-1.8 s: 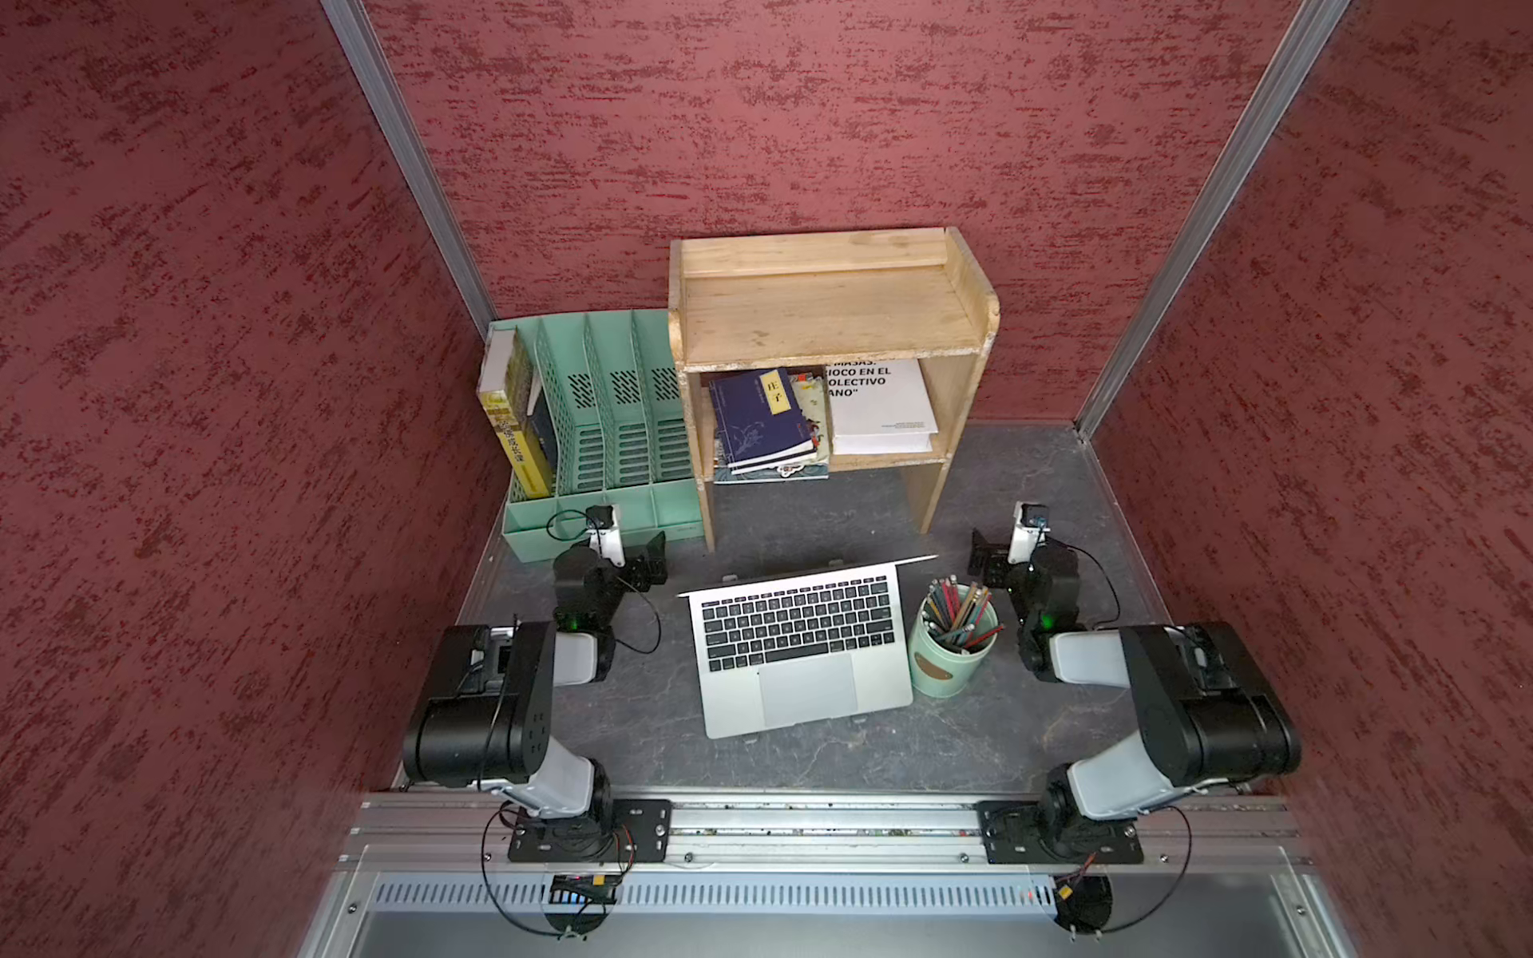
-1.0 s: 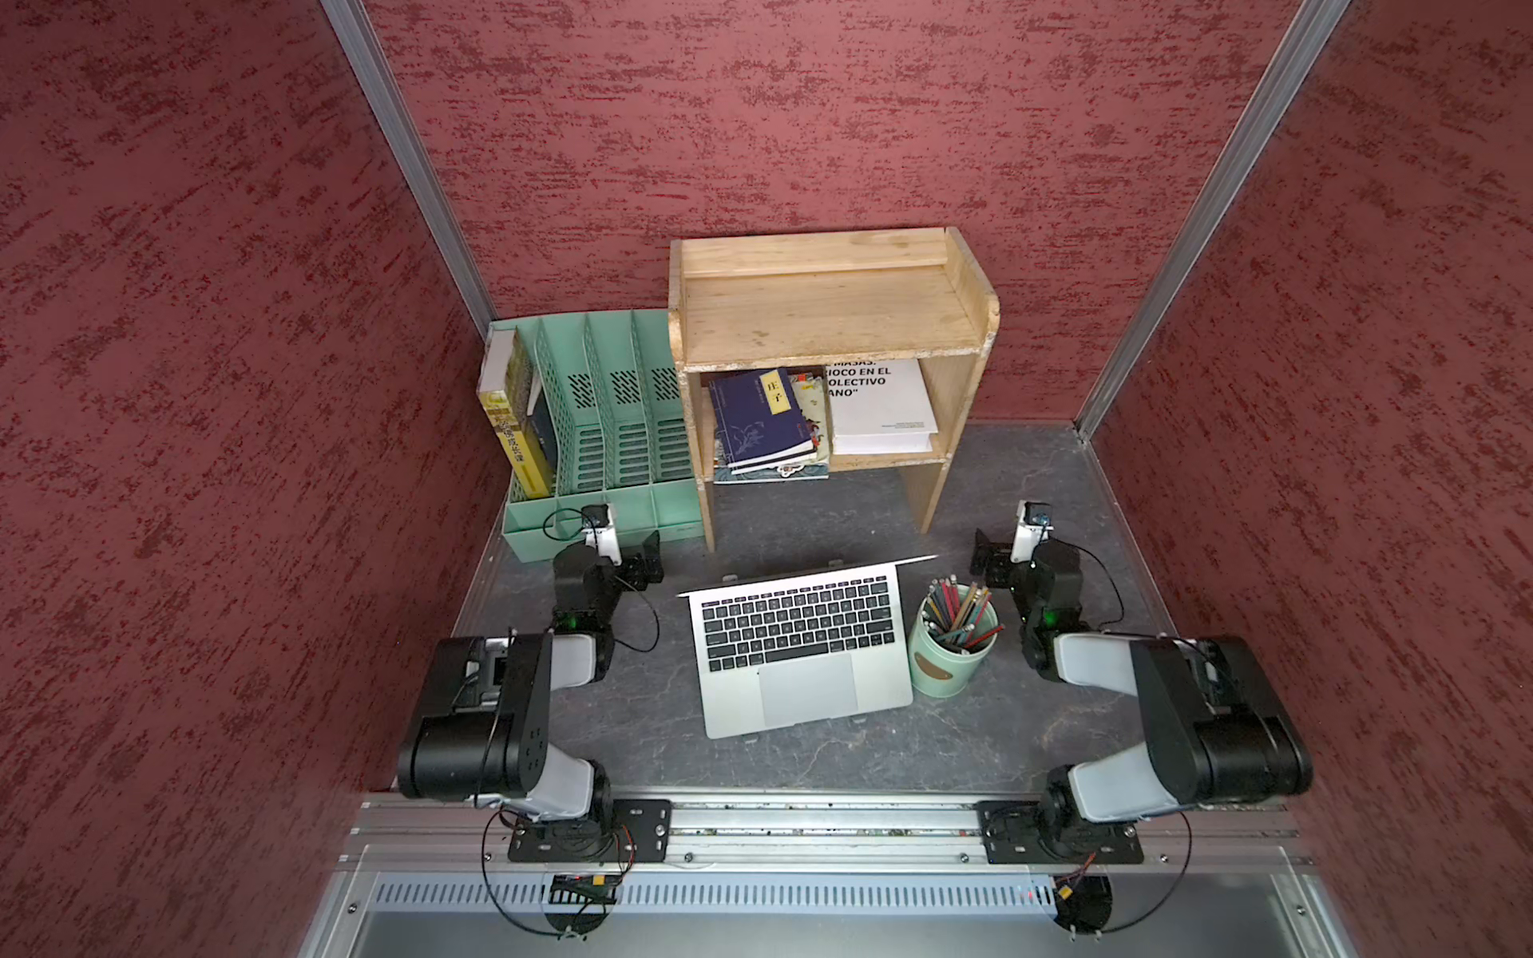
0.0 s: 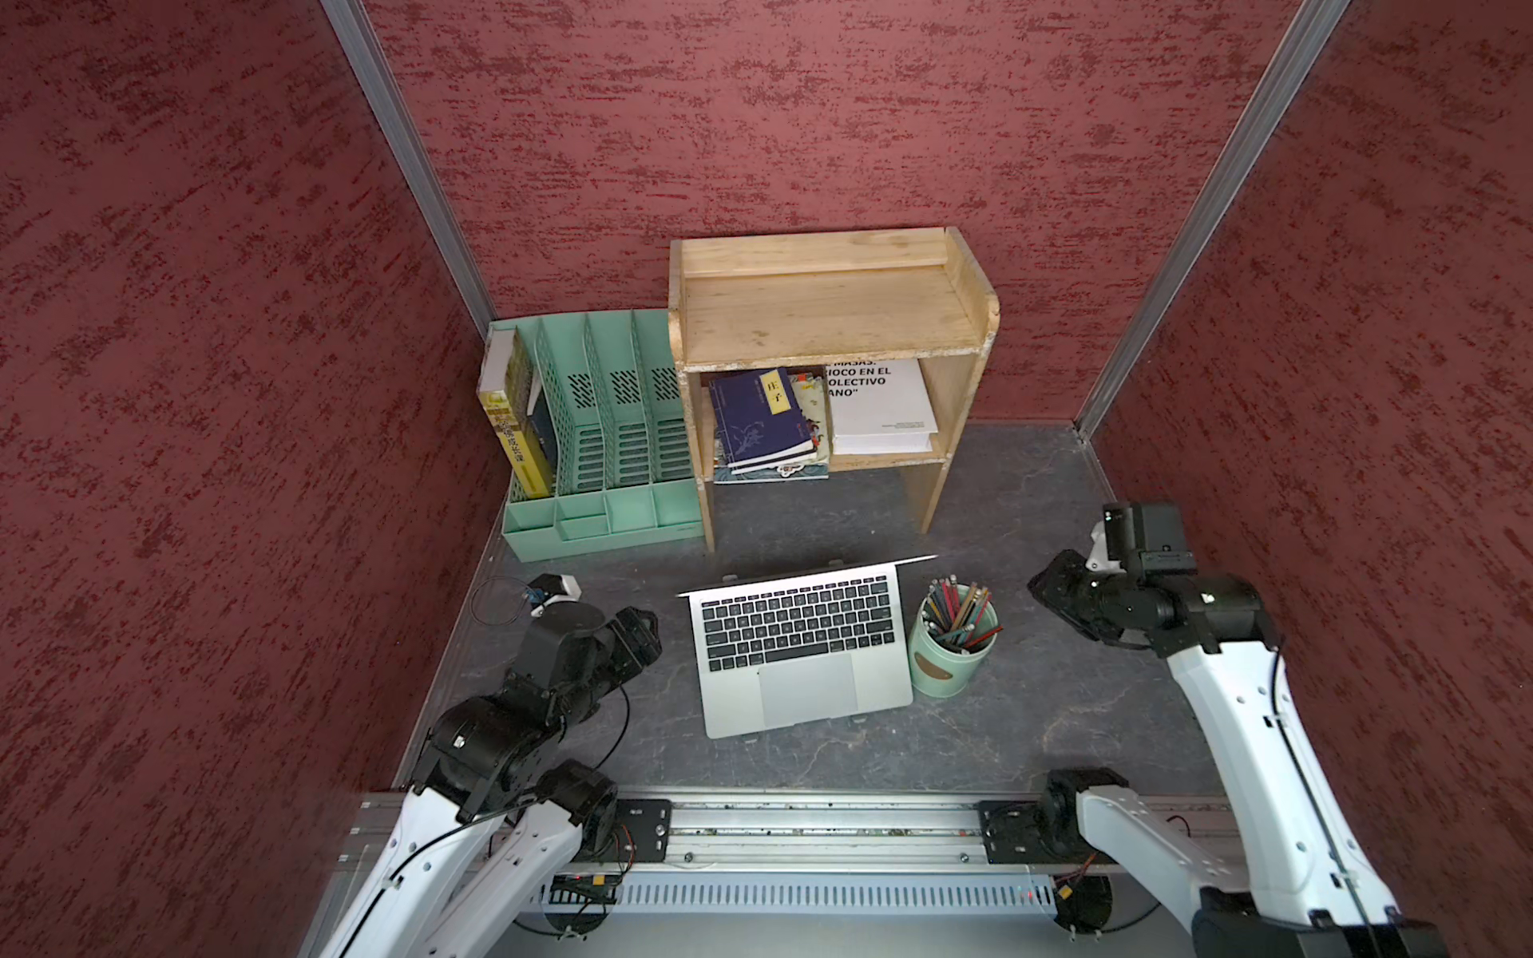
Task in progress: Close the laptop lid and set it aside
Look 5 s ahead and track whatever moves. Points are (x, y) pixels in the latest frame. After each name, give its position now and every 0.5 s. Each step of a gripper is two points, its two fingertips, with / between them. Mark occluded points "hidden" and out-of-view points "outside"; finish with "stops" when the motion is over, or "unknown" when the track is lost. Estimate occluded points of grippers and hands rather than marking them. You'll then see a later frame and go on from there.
mint green pen cup: (951, 642) (951, 642) (948, 638) (948, 622) (978, 591) (1027, 554) (1066, 527) stops
robot's left gripper: (606, 649)/(653, 617) (633, 676)/(683, 650) (618, 675)/(667, 641) (603, 674)/(651, 636) (592, 669)/(641, 629) (574, 653)/(625, 610) (567, 636)/(621, 588) (594, 603)/(645, 551) (640, 621)/(677, 561) (666, 651)/(699, 593) (662, 654)/(692, 596)
robot's right gripper: (1031, 584)/(1055, 602) (999, 610)/(1015, 621) (986, 618)/(999, 624) (990, 619)/(994, 621) (1016, 589)/(1020, 590) (1094, 563)/(1098, 565) (1117, 522)/(1120, 523) (1095, 503)/(1155, 535) (999, 479)/(1060, 506) (911, 507)/(971, 521) (787, 577)/(845, 575)

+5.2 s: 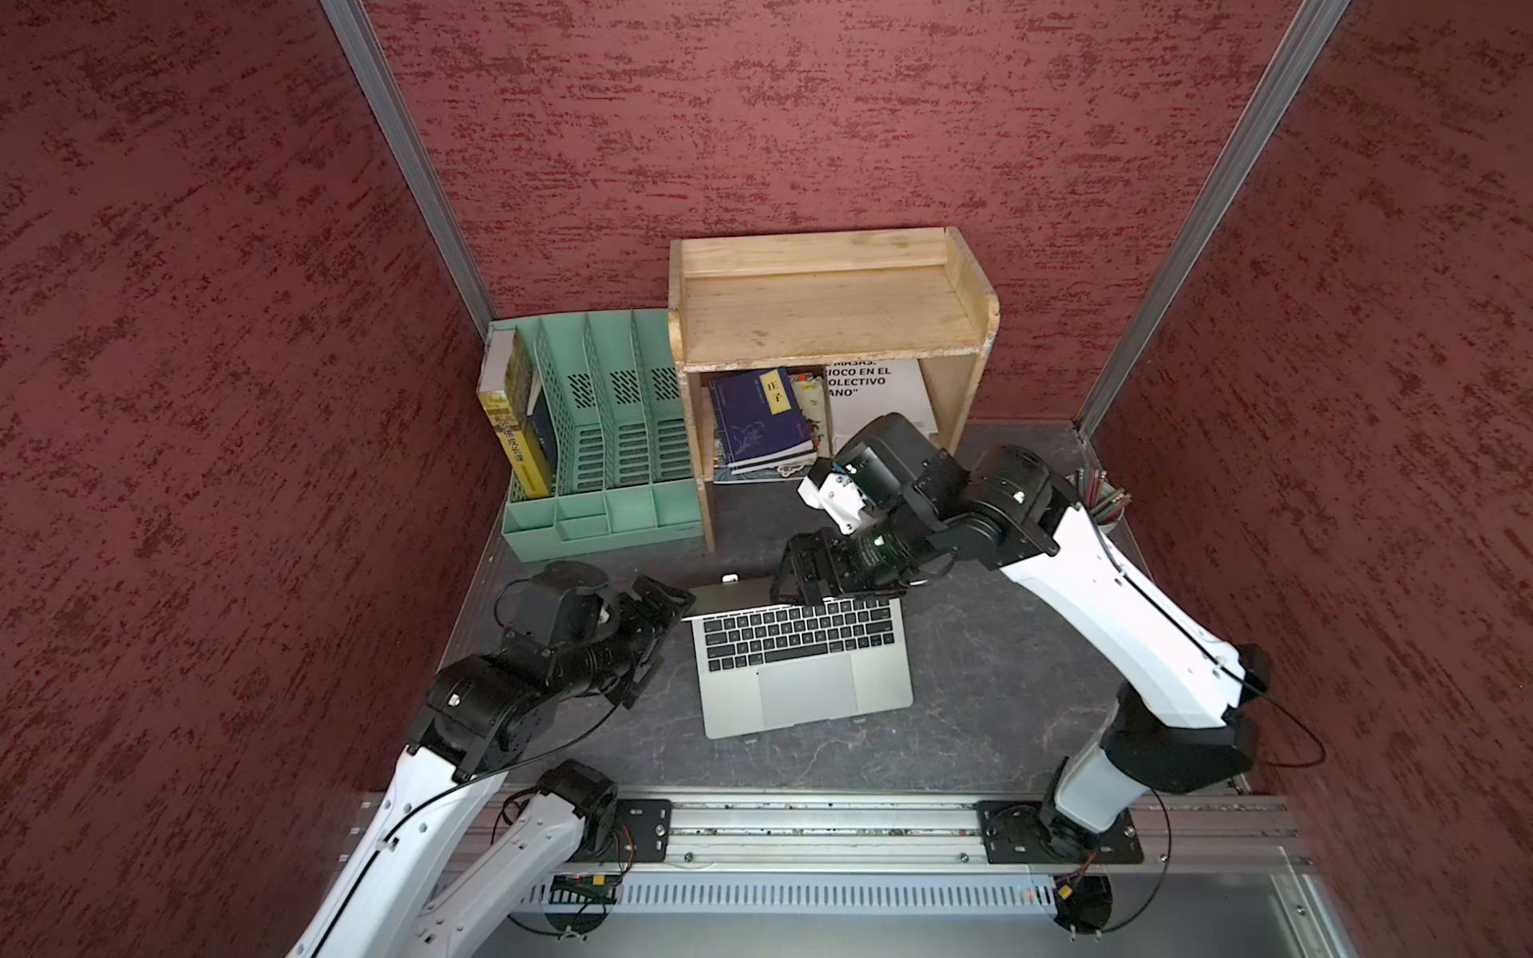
robot's left gripper: (662, 657)/(693, 599) (654, 665)/(687, 604) (648, 670)/(682, 608) (649, 669)/(682, 607) (653, 666)/(685, 606) (658, 662)/(696, 611) (683, 656)/(732, 627) (683, 654)/(724, 636) (685, 664)/(726, 649) (695, 657)/(733, 643) (709, 648)/(732, 641)
robot's right gripper: (773, 595)/(831, 592) (773, 640)/(829, 636) (776, 679)/(833, 672) (776, 700)/(829, 684) (778, 705)/(828, 684) (780, 702)/(830, 679) (859, 659)/(909, 632) (894, 654)/(937, 653) (885, 634)/(914, 640) (878, 639)/(901, 646) (873, 634)/(889, 639)

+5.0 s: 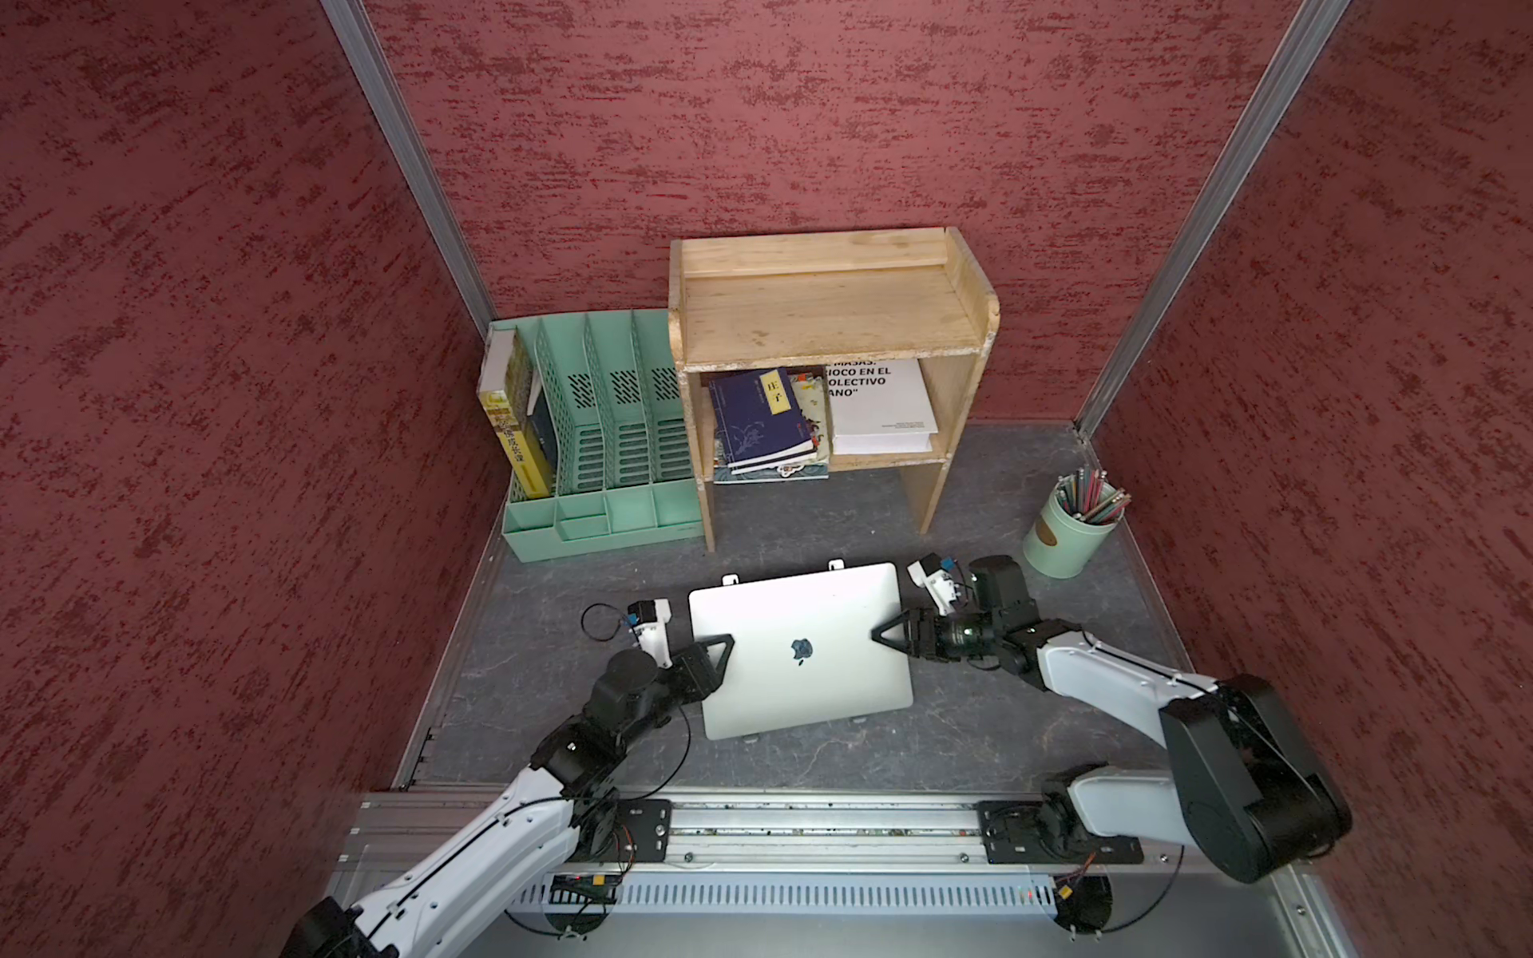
silver laptop: (800, 649) (800, 647) (800, 642) (797, 638) (793, 628) (797, 550) (823, 438) (844, 380) (856, 344) (856, 338) (844, 340)
robot's left gripper: (709, 648)/(732, 641) (707, 649)/(725, 643) (704, 641)/(720, 635) (698, 631)/(711, 626) (690, 615)/(701, 610) (681, 535)/(693, 528) (693, 418)/(704, 409) (725, 366)/(735, 356) (733, 336)/(740, 327) (726, 327)/(740, 308) (714, 328)/(759, 279)
robot's right gripper: (873, 634)/(889, 639) (877, 631)/(886, 634) (880, 624)/(886, 627) (879, 622)/(884, 625) (879, 617)/(882, 621) (890, 543)/(893, 548) (925, 416)/(927, 424) (945, 356)/(945, 367) (959, 319)/(958, 329) (956, 311)/(954, 321) (946, 320)/(944, 330)

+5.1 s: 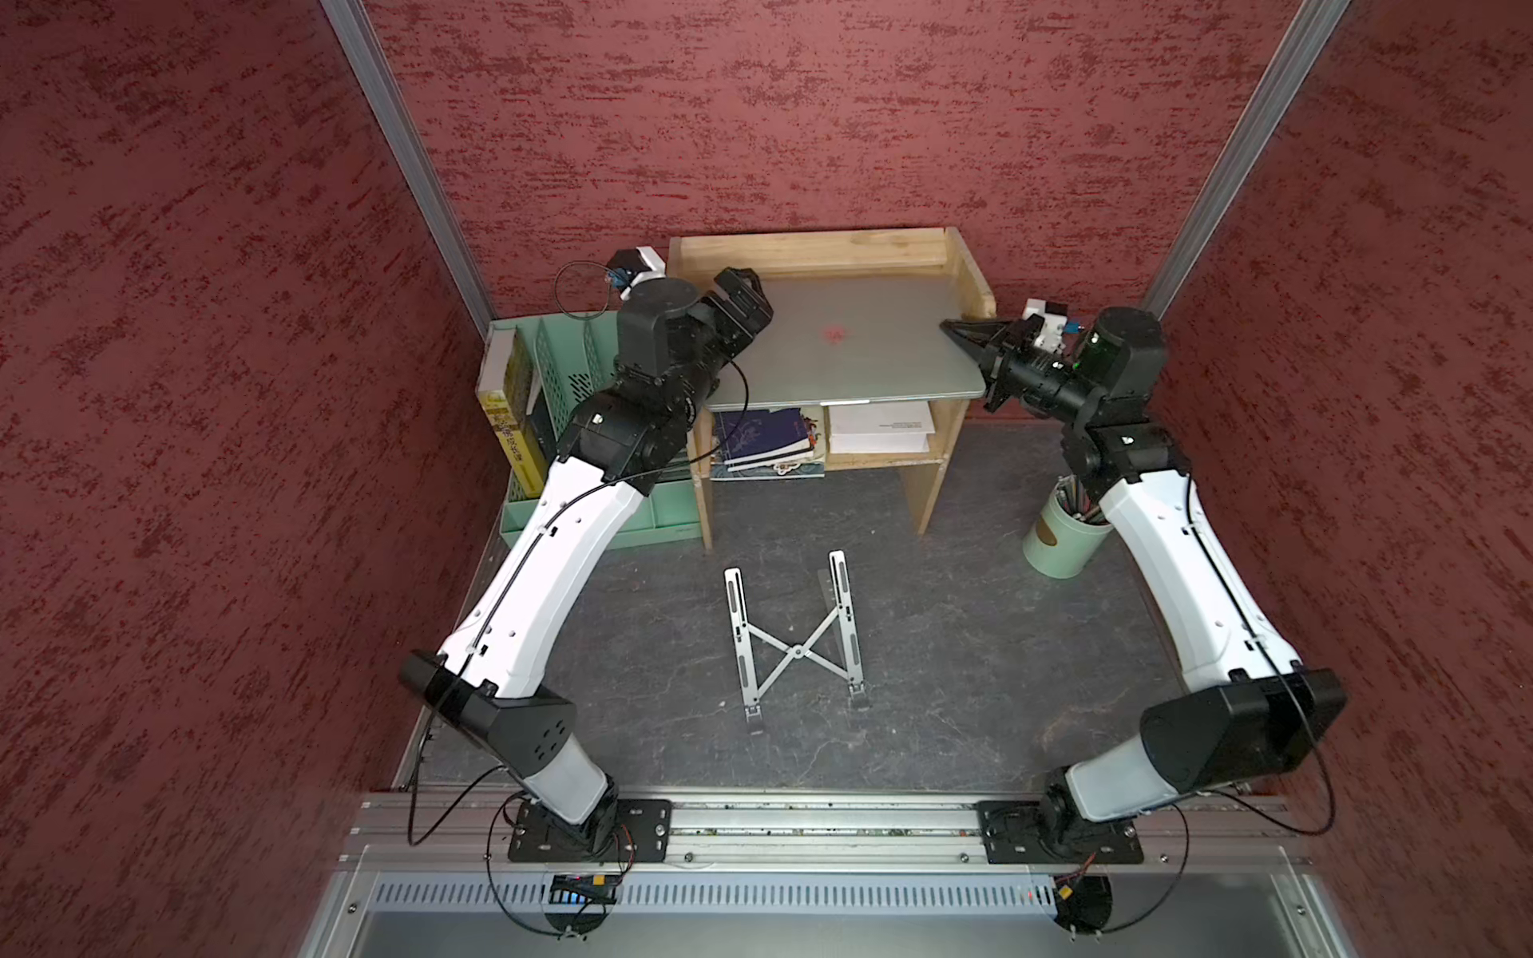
robot's left gripper: (708, 322)/(758, 275) (692, 292)/(757, 249) (713, 286)/(777, 251) (729, 272)/(790, 240) (724, 287)/(787, 258) (729, 284)/(801, 265) (814, 400)/(876, 435) (792, 427)/(850, 445) (806, 395)/(863, 410) (817, 393)/(873, 405) (840, 381)/(894, 391)
robot's right gripper: (942, 324)/(939, 335) (931, 327)/(929, 338) (939, 335)/(936, 346) (952, 334)/(948, 345) (947, 333)/(944, 343) (941, 331)/(938, 341) (923, 319)/(920, 329) (922, 317)/(920, 327) (922, 317)/(919, 331) (934, 280)/(925, 342) (951, 356)/(954, 419)

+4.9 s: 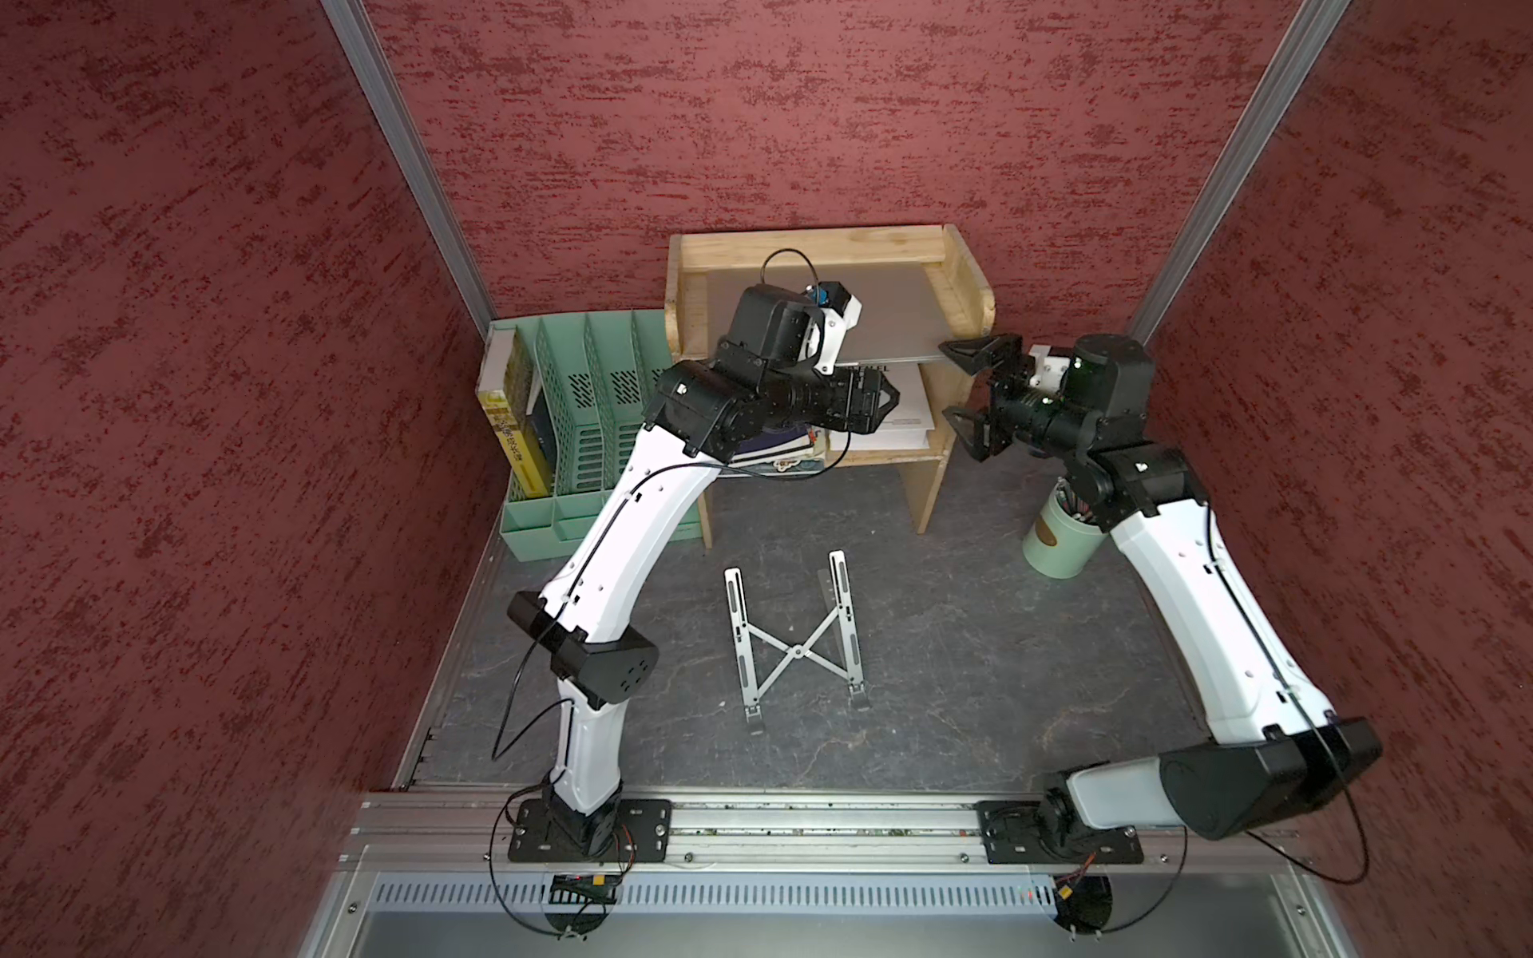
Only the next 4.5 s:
robot's left gripper: (838, 384)/(892, 394) (841, 369)/(896, 377) (840, 381)/(896, 391) (841, 399)/(896, 412) (829, 408)/(890, 437) (734, 502)/(796, 526) (597, 554)/(663, 541) (570, 577)/(630, 560) (586, 555)/(641, 544) (591, 538)/(648, 531)
robot's right gripper: (945, 344)/(947, 408) (970, 386)/(977, 445) (971, 415)/(987, 471) (969, 436)/(991, 488) (976, 446)/(1005, 495) (1019, 488)/(1074, 526) (1003, 508)/(1068, 521) (982, 541)/(1043, 545) (970, 547)/(1024, 547) (965, 540)/(1018, 538)

